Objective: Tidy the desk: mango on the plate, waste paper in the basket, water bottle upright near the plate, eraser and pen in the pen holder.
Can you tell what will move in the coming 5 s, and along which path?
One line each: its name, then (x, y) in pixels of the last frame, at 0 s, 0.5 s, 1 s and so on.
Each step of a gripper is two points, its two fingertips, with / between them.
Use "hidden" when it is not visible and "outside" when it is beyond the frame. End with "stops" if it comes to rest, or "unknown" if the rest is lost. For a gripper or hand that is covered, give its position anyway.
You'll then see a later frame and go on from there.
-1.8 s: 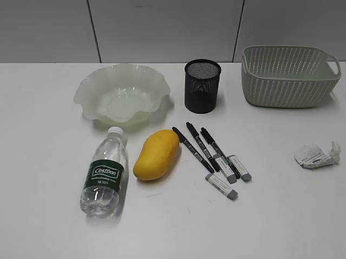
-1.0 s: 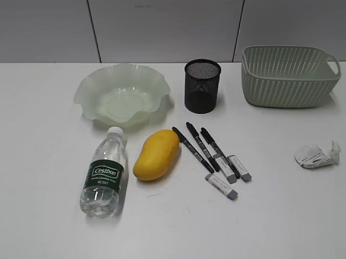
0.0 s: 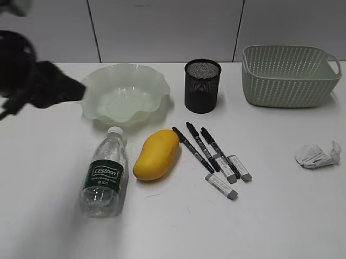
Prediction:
yellow mango: (156, 154) (156, 154) (155, 155) (155, 155) (151, 98) (129, 73) (123, 82) (127, 93) stops
robot's left gripper: (56, 84)/(74, 92) (133, 106)/(155, 115) (148, 139)/(171, 151) (151, 145)/(174, 156) (150, 107)/(174, 117) (108, 62)/(131, 67) (110, 62)/(137, 69) (39, 31)/(68, 40) outside stops

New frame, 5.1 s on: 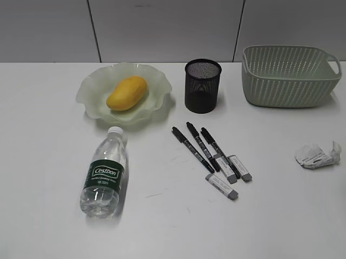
crumpled white paper: (317, 156) (317, 156) (328, 121) (311, 104) (293, 88) (279, 75) stops
water bottle with green label: (105, 174) (105, 174) (105, 174) (105, 174) (105, 174) (105, 173) (105, 171) (105, 169) (103, 164) (91, 145) (79, 127)
robot's left gripper: outside outside outside outside outside outside outside/(9, 120) (101, 138)/(129, 143) (112, 131)/(133, 133) (68, 97)/(89, 103) (69, 104)/(89, 112)
robot's right gripper: outside (324, 153)/outside (343, 109)/(344, 109) (314, 34)/(331, 33) outside outside stops

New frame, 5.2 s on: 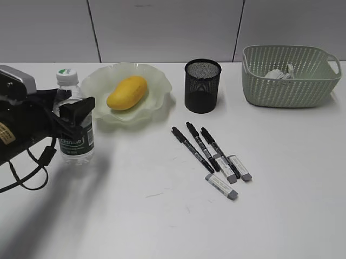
water bottle with green label: (74, 120) (80, 126) (76, 131) stops
black marker pen: (220, 152) (220, 152) (220, 152) (220, 152) (220, 152) (220, 152) (220, 152) (220, 152) (222, 152) (222, 144) (217, 36)
robot's left gripper: (73, 94)/(92, 102) (82, 101)/(101, 110) (70, 75)/(99, 90) outside outside stops
robot's right gripper: outside outside outside outside outside outside (227, 130)/(248, 123) (206, 132)/(224, 127) (211, 138)/(219, 135) (209, 137)/(214, 136) outside

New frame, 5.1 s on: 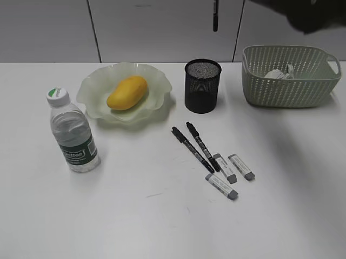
black marker pen: (216, 4) (201, 32) (200, 52) (199, 71) (198, 78) stops
black marker pen: (192, 149) (192, 149) (192, 149) (192, 149) (192, 149) (192, 149) (192, 149) (192, 149) (184, 152) (205, 54) (209, 42)
robot's left gripper: outside outside outside outside outside (150, 71)/(164, 77) (174, 116)/(196, 115) (171, 138)/(188, 135) (179, 140)/(183, 139) (206, 31)/(210, 32) (216, 5)/(220, 6)
robot's right gripper: outside (197, 19)/(205, 17) (202, 33)/(227, 26) outside outside stops

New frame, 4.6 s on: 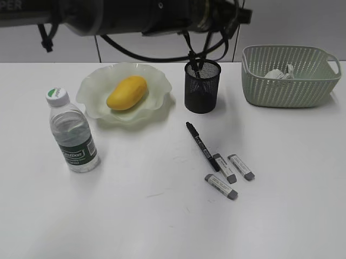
black marker pen: (208, 40) (210, 42) (211, 43) (205, 65) (202, 78) stops
black marker pen: (202, 146) (202, 146) (202, 146) (202, 146) (202, 146) (202, 146) (202, 146) (202, 146) (202, 146) (202, 144) (209, 97)
robot's left gripper: (218, 10)/(223, 11) (217, 6)/(220, 7) (217, 28)/(221, 29) (207, 30)/(220, 33) outside (52, 51)/(69, 57) outside stops
robot's right gripper: outside outside outside outside outside outside outside outside (253, 115)/(277, 106) (184, 136)/(202, 128) (187, 137)/(191, 135)

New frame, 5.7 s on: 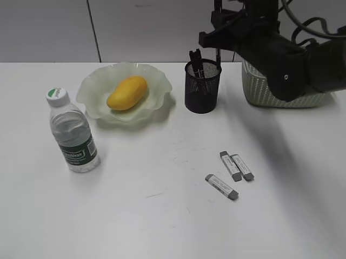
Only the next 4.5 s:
black marker pen: (218, 32) (213, 52) (208, 72) (207, 79) (207, 79) (207, 79) (207, 79) (207, 79) (207, 79) hidden
grey and white eraser: (221, 186) (221, 186) (221, 186) (221, 186) (221, 186) (221, 186) (221, 186) (216, 189) (213, 184) (216, 122)
robot's left gripper: outside outside outside outside outside (106, 110)/(121, 119) (214, 174)/(242, 176) (205, 186)/(227, 179) (213, 184)/(220, 182) (223, 70)/(230, 71)
robot's right gripper: (214, 18)/(220, 17) (204, 26)/(210, 25) (202, 34)/(224, 29) (326, 158)/outside outside stops

